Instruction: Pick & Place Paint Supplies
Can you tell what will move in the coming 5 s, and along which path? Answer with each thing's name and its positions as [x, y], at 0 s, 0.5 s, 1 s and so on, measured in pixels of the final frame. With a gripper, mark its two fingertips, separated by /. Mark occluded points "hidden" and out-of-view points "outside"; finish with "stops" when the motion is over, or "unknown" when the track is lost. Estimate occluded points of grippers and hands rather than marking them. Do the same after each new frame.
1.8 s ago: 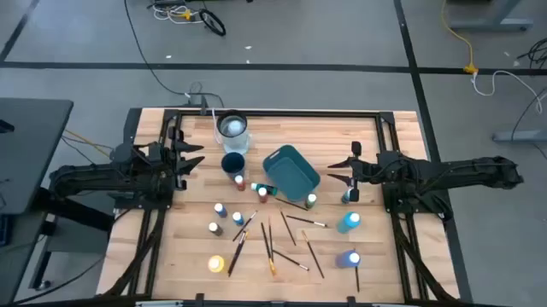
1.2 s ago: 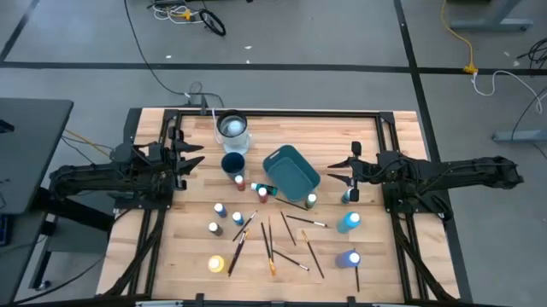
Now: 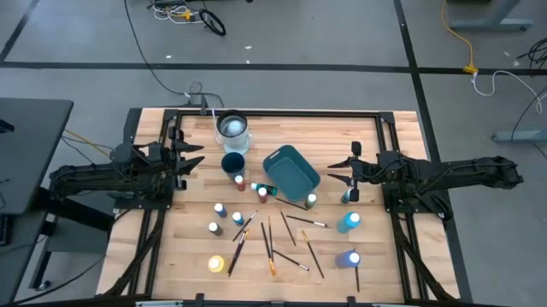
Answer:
robot's right gripper: [327, 174]/[328, 167] [327, 174]/[328, 167] [327, 174]/[328, 167] [327, 174]/[327, 167] [331, 177]/[329, 169] [337, 156]/[337, 149] [347, 210]/[338, 197] [346, 229]/[336, 219] [350, 233]/[340, 224] [348, 231]/[343, 226] [339, 227]/[334, 222]

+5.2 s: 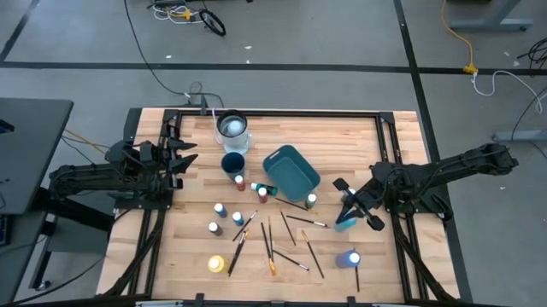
robot's right gripper: [336, 223]/[336, 223] [338, 220]/[334, 215] [344, 227]/[337, 220] [344, 228]/[338, 221] [349, 232]/[342, 226] [347, 230]/[340, 224] [348, 231]/[341, 225] [348, 231]/[341, 224] [341, 223]/[335, 216] [343, 226]/[336, 219] [336, 219]/[329, 209]

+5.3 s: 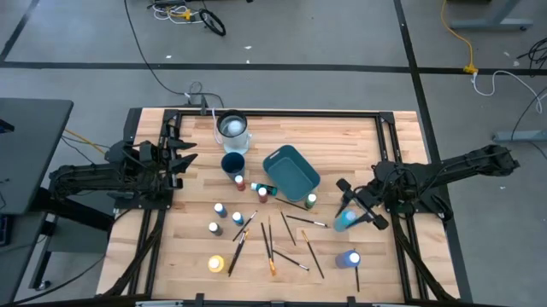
large turquoise paint bottle: [344, 221] [344, 220] [344, 219] [333, 194] [311, 165] [291, 152] stops
robot's left gripper: [197, 144]/[198, 154] [197, 144]/[198, 154] [197, 144]/[198, 154] [197, 144]/[198, 154] [194, 143]/[195, 153] [194, 142]/[195, 152] [194, 142]/[195, 152] [194, 142]/[195, 152] [196, 144]/[197, 153] [206, 147]/[206, 157] [230, 178]/[227, 186]
robot's right gripper: [345, 229]/[335, 218] [344, 230]/[336, 221] [340, 230]/[336, 227] [343, 220]/[340, 216] [316, 148]/[318, 143] [278, 135]/[281, 131] [276, 136]/[278, 133] [274, 135]/[278, 129] [281, 167]/[281, 157] [317, 206]/[312, 196] [350, 245]/[340, 239]

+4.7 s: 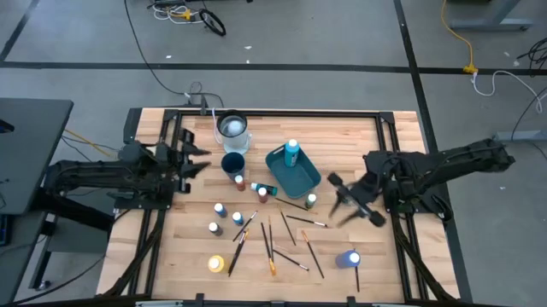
large purple paint bottle: [347, 259] [347, 259] [347, 259] [347, 259] [346, 259] [345, 259] [327, 247] [298, 176] [302, 158] [299, 160] [298, 161]
robot's left gripper: [213, 155]/[212, 165] [239, 189]/[235, 197] [239, 195]/[234, 203] [242, 188]/[238, 196] stops
robot's right gripper: [338, 228]/[330, 220] [355, 252]/[345, 246] [363, 261]/[352, 256] [361, 266]/[350, 261] [357, 266]/[347, 261] [352, 267]/[344, 263] [333, 249]/[326, 242] [304, 170]/[306, 162] [300, 150]/[303, 145] [295, 152]/[299, 147] [294, 151]/[300, 144]

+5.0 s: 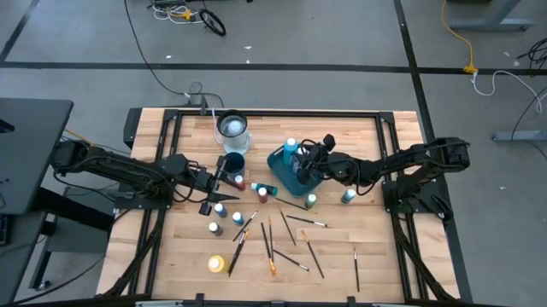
large yellow paint bottle: [216, 263] [216, 263] [216, 263] [217, 263] [220, 263] [224, 258] [242, 236] [263, 216] [290, 201] [295, 193] [296, 186]
robot's left gripper: [242, 189]/[239, 198] [242, 190]/[239, 199] [228, 215]/[221, 223] [216, 257]/[202, 265] [225, 262]/[213, 271] [224, 262]/[218, 268] [230, 246]/[224, 253] [274, 206]/[271, 215] [295, 194]/[294, 203] [296, 192]/[294, 202] [294, 177]/[294, 191]
robot's right gripper: [294, 151]/[300, 144] [295, 150]/[300, 142] [296, 201]/[293, 190] [299, 209]/[295, 198] [302, 217]/[297, 206] [302, 217]/[297, 206] [298, 206]/[295, 194] [291, 207]/[289, 189] [291, 207]/[289, 189] [291, 206]/[289, 192] [292, 194]/[293, 180]

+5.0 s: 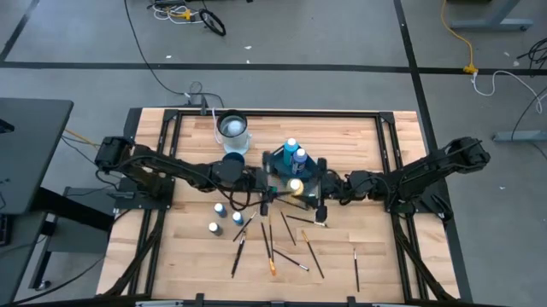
large yellow paint bottle: [296, 186] [304, 175] [310, 169] stops
robot's left gripper: [294, 177]/[294, 191] [268, 146]/[271, 159] [266, 145]/[270, 158] [266, 142]/[269, 155] [265, 139]/[269, 152] [265, 143]/[269, 156] [268, 162]/[269, 174] [271, 177]/[273, 187] [265, 182]/[267, 192] [265, 185]/[267, 195] [261, 186]/[263, 196]
robot's right gripper: [292, 194]/[293, 180] [302, 172]/[308, 160] [308, 170]/[315, 160] [311, 171]/[317, 162] [309, 167]/[316, 158] [311, 164]/[320, 152] [326, 175]/[332, 159] [326, 185]/[328, 168] [324, 191]/[325, 174] stops

